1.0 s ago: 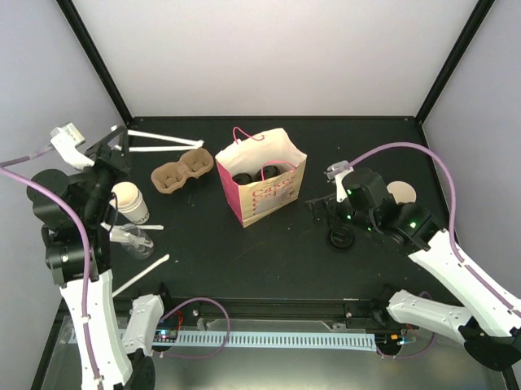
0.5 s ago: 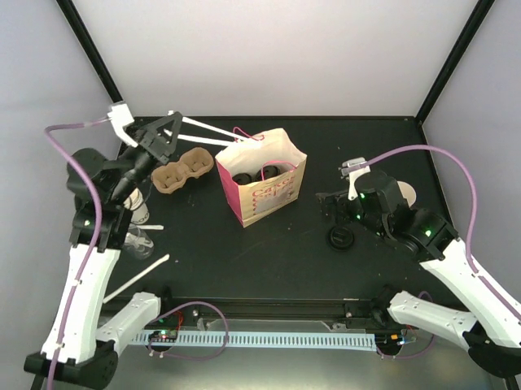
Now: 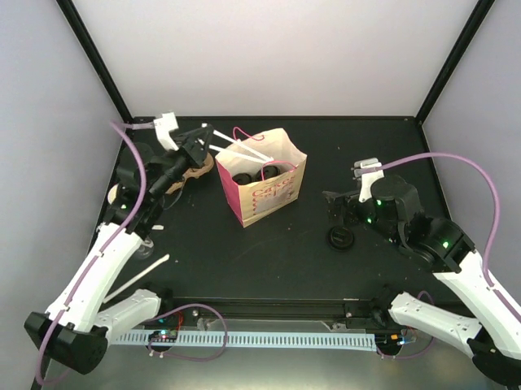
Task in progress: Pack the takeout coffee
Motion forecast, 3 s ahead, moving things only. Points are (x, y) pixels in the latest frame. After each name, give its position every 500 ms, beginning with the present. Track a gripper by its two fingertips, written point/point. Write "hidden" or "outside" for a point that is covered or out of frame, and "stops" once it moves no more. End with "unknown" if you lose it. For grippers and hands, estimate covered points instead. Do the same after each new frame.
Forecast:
left gripper: (212, 127)/(207, 145) (233, 138)/(228, 157) (214, 177)/(209, 194) (217, 196)/(212, 212) (201, 184)/(200, 200) (194, 179)/(194, 195) (195, 179)/(195, 194)
right gripper: (322, 192)/(330, 209) (317, 191)/(324, 208) (317, 195)/(323, 213) (316, 203)/(322, 222) (341, 180)/(342, 199) (353, 173)/(353, 190) (355, 173)/(354, 190)

